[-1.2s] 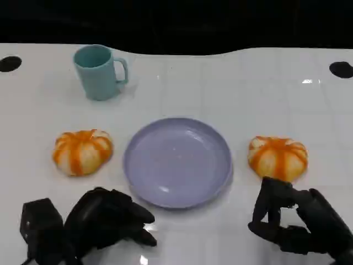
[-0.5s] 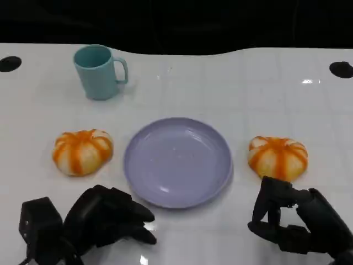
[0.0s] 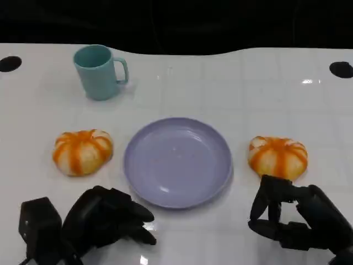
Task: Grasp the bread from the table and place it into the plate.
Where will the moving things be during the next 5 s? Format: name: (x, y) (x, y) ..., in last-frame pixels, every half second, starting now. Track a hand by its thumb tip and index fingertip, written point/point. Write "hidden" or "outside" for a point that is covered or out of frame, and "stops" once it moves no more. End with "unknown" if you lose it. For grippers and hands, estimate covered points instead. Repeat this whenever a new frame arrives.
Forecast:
orange-striped bread roll: (277, 160) (277, 160) (277, 160) (277, 160) (277, 160) (278, 154) (278, 147) (279, 140) (255, 126) (223, 131) (203, 153)
right robot hand: (249, 224)/(252, 219) (262, 206)/(254, 168) (271, 195)/(257, 137) (274, 191)/(261, 136) (277, 188)/(265, 134) (276, 181)/(267, 133) (274, 173)/(268, 132) (271, 165)/(269, 131) (251, 150)/(246, 117) (225, 155)/(213, 122) (208, 174)/(191, 142)

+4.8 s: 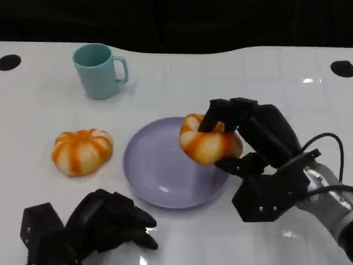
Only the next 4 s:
orange-striped bread roll: (211, 140) (192, 173) (169, 182) stops
right robot hand: (215, 163)/(199, 131) (198, 191)/(178, 159) (187, 183)/(165, 139) (196, 187)/(174, 130) (221, 202)/(199, 150) (245, 213)/(240, 203) (251, 221)/(254, 218) (251, 224)/(255, 221) (250, 226)/(255, 222)

